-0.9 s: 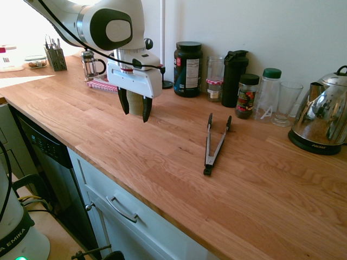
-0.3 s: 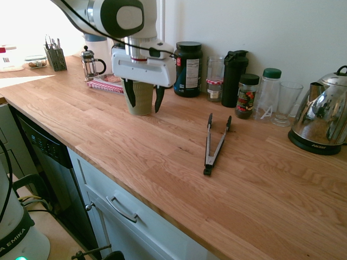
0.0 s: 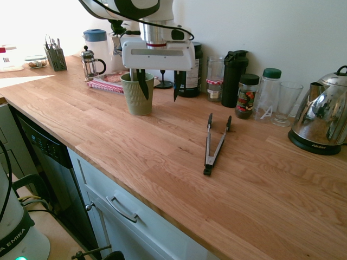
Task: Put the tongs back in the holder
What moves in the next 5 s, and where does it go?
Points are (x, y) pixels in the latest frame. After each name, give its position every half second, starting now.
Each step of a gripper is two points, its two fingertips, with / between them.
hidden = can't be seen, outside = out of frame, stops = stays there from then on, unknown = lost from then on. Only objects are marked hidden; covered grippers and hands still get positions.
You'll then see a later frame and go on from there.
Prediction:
metal tongs with black tips: (215, 144) (215, 144) (215, 144) (215, 144) (215, 144) (214, 144) (211, 144) (208, 144) (207, 126) (198, 72) (177, 37)
gripper: (178, 99)/(152, 98) (198, 118)/(173, 116) (201, 130)/(176, 128) (206, 126)/(182, 124) (213, 126)/(189, 124) (214, 129)/(191, 126) (211, 132)/(196, 130) (205, 133)/(202, 133) (203, 126)/(203, 126) (195, 70)/(195, 70) (180, 25)/(180, 25)

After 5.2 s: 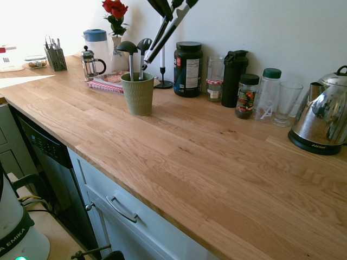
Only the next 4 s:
metal tongs with black tips: (166, 29) (158, 34) (150, 38) (156, 39) (161, 49) (159, 57) (154, 66) stops
gripper: (170, 17)/(170, 17) (149, 27)/(149, 27) (147, 29)/(147, 29) (156, 30)/(156, 30) (160, 39)/(160, 39) (158, 46)/(158, 46) (153, 50)/(153, 50) (150, 42)/(146, 41) (147, 28)/(132, 24)

